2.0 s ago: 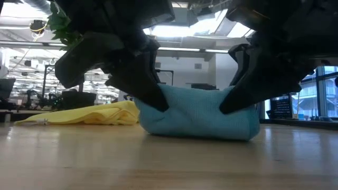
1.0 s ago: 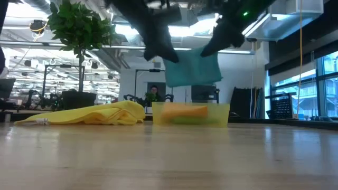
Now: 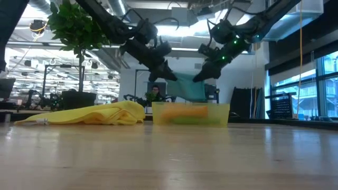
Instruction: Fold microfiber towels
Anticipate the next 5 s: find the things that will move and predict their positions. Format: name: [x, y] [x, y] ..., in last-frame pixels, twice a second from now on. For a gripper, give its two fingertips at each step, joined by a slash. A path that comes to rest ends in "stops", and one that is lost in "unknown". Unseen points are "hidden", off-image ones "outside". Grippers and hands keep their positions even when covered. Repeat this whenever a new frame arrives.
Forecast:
folded teal microfiber towel: [186, 87] [186, 91] [186, 96] [187, 100] [187, 103] [186, 105] stops
robot's left gripper: [176, 78]/[176, 79] [175, 85]/[175, 85] [174, 90]/[174, 90] [174, 99]/[174, 99] [174, 102]/[174, 102] [172, 104]/[170, 107] [174, 93]/[170, 97] [182, 71]/[180, 72] [178, 82]/[178, 82] [175, 100]/[177, 100] [178, 88]/[178, 87]
robot's right gripper: [196, 81]/[197, 81] [196, 86]/[196, 86] [197, 88]/[197, 88] [197, 96]/[197, 96] [199, 102]/[199, 102] [200, 105]/[200, 103] [202, 92]/[200, 90] [197, 78]/[195, 78] [199, 81]/[199, 81] [192, 103]/[192, 103] [194, 94]/[194, 95]

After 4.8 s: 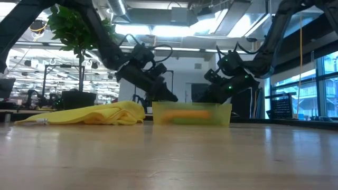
teal microfiber towel: hidden hidden hidden hidden hidden hidden hidden [258, 129] [214, 123] stops
robot's left gripper: [176, 100]/[177, 100] [170, 50]/[171, 49] [145, 35]/[144, 32] [146, 31]/[146, 29] outside outside outside [146, 3]/outside [153, 35]/[149, 32] [193, 89]/[186, 88] [201, 123]/[192, 129]
robot's right gripper: [192, 106]/[193, 106] [203, 65]/[203, 67] [227, 37]/[223, 41] [226, 22]/[223, 25] [252, 23]/[242, 30] outside outside [218, 98]/[216, 101] [191, 47]/[192, 52] [198, 45]/[197, 50] [198, 45]/[197, 50]

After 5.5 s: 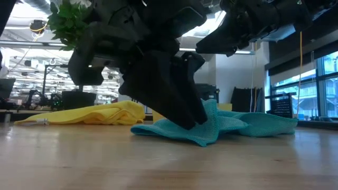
teal microfiber towel: [214, 123] [214, 123] [214, 123] [209, 121] [199, 113] [193, 100] [193, 97] [185, 90] [175, 86] [171, 86] [169, 85]
robot's left gripper: [201, 123]/[189, 128] [205, 144]/[193, 153] [199, 145]/[188, 155] [196, 146]/[188, 154] [175, 86]/[175, 86] [164, 27]/[164, 27] [162, 29]/[162, 29] [164, 4]/[164, 4] outside outside outside
robot's right gripper: [198, 46]/[197, 50] [198, 46]/[197, 51] [198, 46]/[197, 51] [198, 47]/[197, 50] [198, 46]/[197, 50] [228, 74]/[223, 77] [269, 116]/[263, 115] [249, 106]/[244, 104] [243, 85]/[235, 87] [238, 136]/[226, 130] [232, 152]/[222, 142]

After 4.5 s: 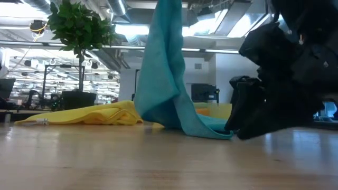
teal microfiber towel: [171, 86] [169, 85] [183, 80] [196, 74] [196, 63] [189, 52] [183, 90] [199, 112] [205, 118] [201, 120] [197, 119]
robot's left gripper: outside outside [167, 3]/[167, 3] outside outside outside outside [127, 74]/[127, 74] [136, 79]/[136, 79] [135, 82]/[135, 82] [127, 80]/[127, 80]
robot's right gripper: [238, 136]/[226, 130] [232, 152]/[222, 142] [231, 134]/[230, 134] [253, 23]/[253, 23] outside outside outside [287, 75]/[287, 75] [277, 82]/[277, 82] [270, 88]/[270, 88] [266, 84]/[266, 84]

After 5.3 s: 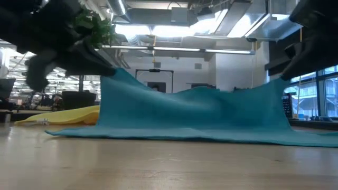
teal microfiber towel: [194, 115] [196, 118] [191, 123] [186, 129] [185, 131] [186, 131] [186, 131] [187, 131] [184, 131] [181, 130] [180, 130]
robot's left gripper: [116, 73]/[116, 73] [91, 81]/[91, 81] [70, 97]/[70, 97] [71, 104]/[57, 107] [83, 78]/[69, 79] [109, 102]/[103, 104] [118, 105]/[118, 105] [93, 123]/[93, 123] [68, 107]/[68, 107] [105, 97]/[105, 97] [105, 124]/[105, 124]
robot's right gripper: [282, 79]/[282, 79] [323, 89]/[323, 89] outside/[337, 113] outside/[325, 90] [306, 79]/[292, 85] [292, 90]/[291, 90] [296, 95]/[296, 95] [324, 145]/[324, 145] [291, 141]/[291, 141] [271, 104]/[271, 104] [308, 135]/[307, 135]

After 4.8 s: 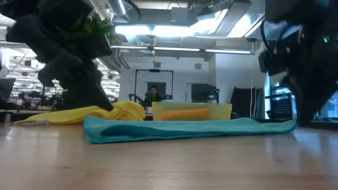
teal microfiber towel: [181, 130] [180, 130] [161, 132] [167, 135] [159, 135] [149, 134] [149, 134] [157, 135] [163, 135] stops
robot's left gripper: [111, 110]/[111, 110] [101, 132]/[101, 132] [83, 129]/[83, 129] [81, 138]/[81, 138] [60, 135]/[60, 135] [91, 99]/[91, 99] [95, 117]/[95, 117] [111, 143]/[111, 143] [151, 93]/[151, 93] [122, 77]/[121, 77] [114, 97]/[114, 97]
robot's right gripper: [302, 124]/[301, 124] [298, 135]/[298, 135] [281, 131]/[281, 131] [251, 115]/[251, 115] [287, 122]/[287, 122] [260, 118]/[260, 118] [245, 112]/[245, 112] [249, 124]/[249, 124] [235, 119]/[235, 119] [215, 97]/[215, 97] [191, 97]/[191, 97]

